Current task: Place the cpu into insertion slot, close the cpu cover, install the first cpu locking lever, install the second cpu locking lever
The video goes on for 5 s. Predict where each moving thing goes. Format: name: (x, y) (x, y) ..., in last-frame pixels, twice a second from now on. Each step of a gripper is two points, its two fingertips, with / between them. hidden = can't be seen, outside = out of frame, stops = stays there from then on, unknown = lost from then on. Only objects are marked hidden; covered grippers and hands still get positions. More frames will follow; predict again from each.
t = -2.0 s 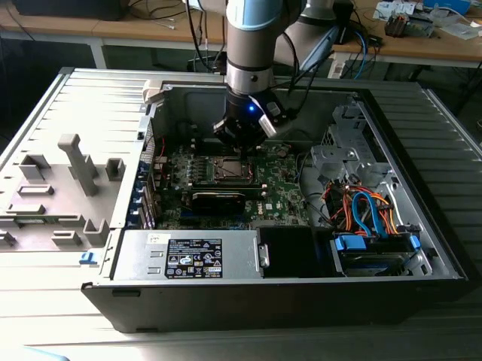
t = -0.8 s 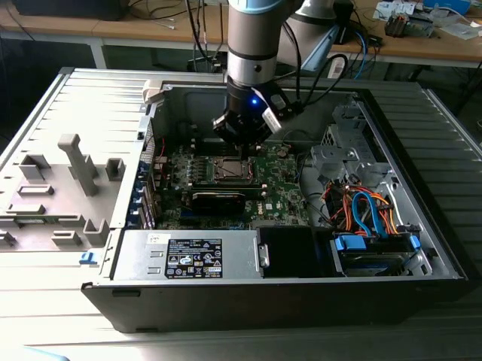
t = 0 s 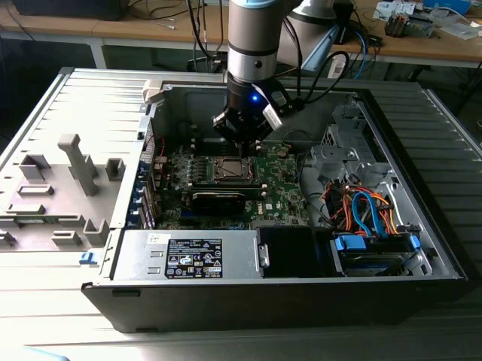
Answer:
gripper: (244, 155)/(244, 155) (244, 155)/(244, 155) (245, 158)/(245, 158) (246, 162)/(246, 162) (246, 166)/(246, 166) (246, 170)/(246, 170) (244, 174)/(244, 174) (241, 175)/(241, 175) (239, 176)/(238, 176) (236, 175)/(235, 175) (232, 175)/(232, 175)

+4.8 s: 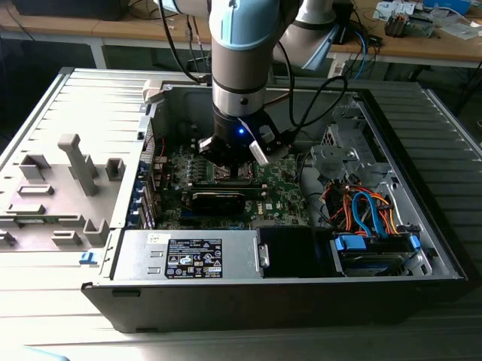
gripper: (234, 175)/(234, 175) (229, 177)/(229, 177) (225, 177)/(225, 177) (220, 178)/(220, 178) (217, 180)/(217, 180) (215, 181)/(214, 181) (213, 182)/(212, 182) (212, 181)/(212, 181) (212, 179)/(211, 179) stops

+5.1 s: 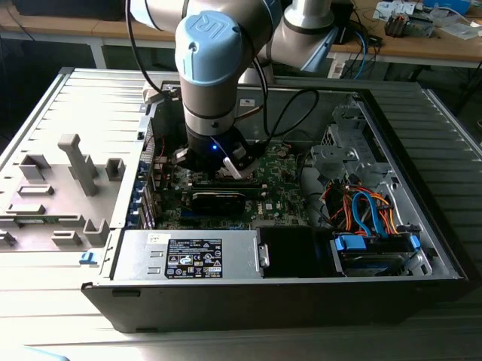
gripper: (212, 176)/(211, 176) (212, 171)/(212, 171) (212, 164)/(211, 164) (212, 156)/(211, 156) (212, 157)/(212, 157) (213, 159)/(212, 159) (224, 159)/(223, 159) (227, 160)/(227, 160) (227, 163)/(227, 163) (227, 165)/(227, 165) (226, 168)/(226, 168)

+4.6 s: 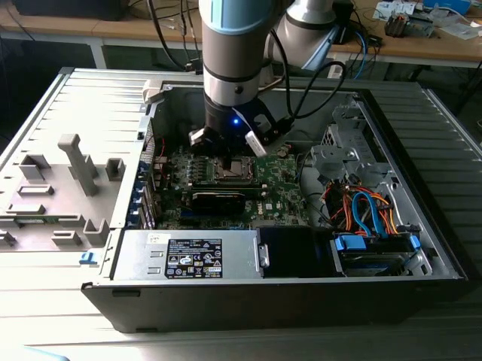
gripper: (227, 165)/(227, 166) (226, 168)/(226, 168) (226, 172)/(225, 172) (223, 175)/(223, 175) (219, 179)/(218, 179) (217, 179)/(217, 179) (217, 174)/(217, 174) (218, 167)/(217, 167) (220, 163)/(220, 163) (224, 163)/(223, 163) (225, 164)/(225, 164)

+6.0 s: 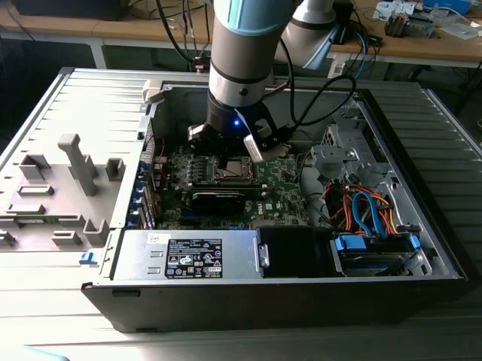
gripper: (221, 165)/(221, 165) (223, 163)/(223, 163) (223, 165)/(222, 165) (222, 167)/(222, 167) (221, 170)/(221, 170) (217, 172)/(217, 172) (216, 175)/(215, 175) (214, 177)/(213, 177) (213, 178)/(213, 178) stops

